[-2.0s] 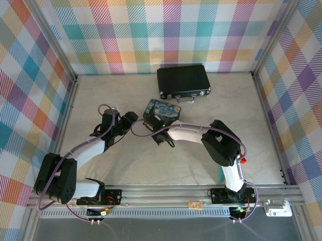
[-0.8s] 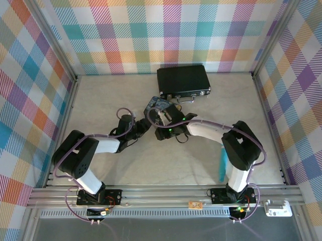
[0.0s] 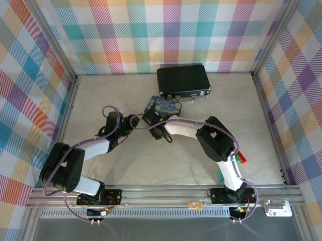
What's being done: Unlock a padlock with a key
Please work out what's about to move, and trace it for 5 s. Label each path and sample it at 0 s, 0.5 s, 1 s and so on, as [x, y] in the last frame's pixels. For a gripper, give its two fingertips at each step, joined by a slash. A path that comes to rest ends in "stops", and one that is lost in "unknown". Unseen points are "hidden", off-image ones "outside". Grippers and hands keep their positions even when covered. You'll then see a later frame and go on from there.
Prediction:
robot's left gripper: [133, 120]/[137, 116] [137, 122]/[141, 119] [150, 124]/[154, 121] [153, 121]/[155, 118] [148, 121]/[152, 118] [134, 118]/[138, 114] [130, 120]/[135, 115] [130, 121]/[134, 116] [130, 123]/[135, 119] [136, 125]/[140, 121] [144, 128]/[148, 124]
robot's right gripper: [159, 131]/[165, 128] [160, 131]/[163, 129] [163, 131]/[163, 131] [160, 133]/[160, 132] [161, 131]/[167, 130] [150, 130]/[160, 126] [156, 131]/[163, 127] [156, 129]/[161, 127] [157, 129]/[158, 128] [158, 130]/[159, 130] [156, 132]/[157, 132]

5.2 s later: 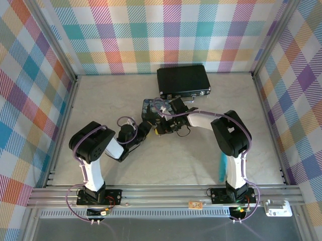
blue painted tin box: [158, 113] [158, 114] [159, 113] [159, 114] [160, 114] [160, 114] [160, 114] [154, 111] [152, 110] [154, 110] [156, 110]
small black padlock: [157, 127] [158, 130] [159, 129] [160, 129] [161, 130] [161, 130] [161, 130] [157, 127] [151, 126] [148, 125] [144, 124]
silver keys on a ring: [159, 135] [160, 137] [162, 136] [163, 136] [164, 136] [164, 136] [163, 136] [161, 132] [157, 129] [153, 128] [148, 128]
robot's left gripper: [149, 126]/[151, 122] [154, 128]/[156, 125] [156, 126]/[158, 124] [158, 125]/[159, 124] [159, 123]/[159, 123] [159, 123]/[159, 123] [159, 123]/[159, 123] [152, 121]/[152, 120] [144, 119]/[144, 119] [140, 115]/[140, 115] [137, 115]/[137, 115]
robot's right gripper: [157, 132]/[158, 132] [157, 135]/[158, 135] [158, 134]/[159, 134] [159, 134]/[160, 134] [158, 135]/[162, 134] [166, 119]/[175, 119] [167, 110]/[176, 111] [164, 108]/[170, 110] [164, 110]/[170, 113] [165, 110]/[170, 113] [165, 111]/[176, 114]

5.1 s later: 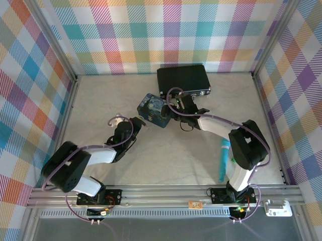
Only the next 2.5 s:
small black padlock: [143, 124] [154, 143] [155, 149] stops
silver keys on a ring: [147, 128] [157, 149] [157, 155] [153, 158] stops
robot's left gripper: [138, 117]/[138, 117] [154, 138]/[154, 138] [150, 139]/[160, 137] [113, 117]/[130, 112] [92, 118]/[108, 113] [96, 123]/[112, 121]
robot's right gripper: [164, 110]/[178, 113] [175, 118]/[191, 118] [199, 114]/[216, 116] [212, 117]/[229, 117] [217, 117]/[234, 118] [217, 115]/[234, 116]

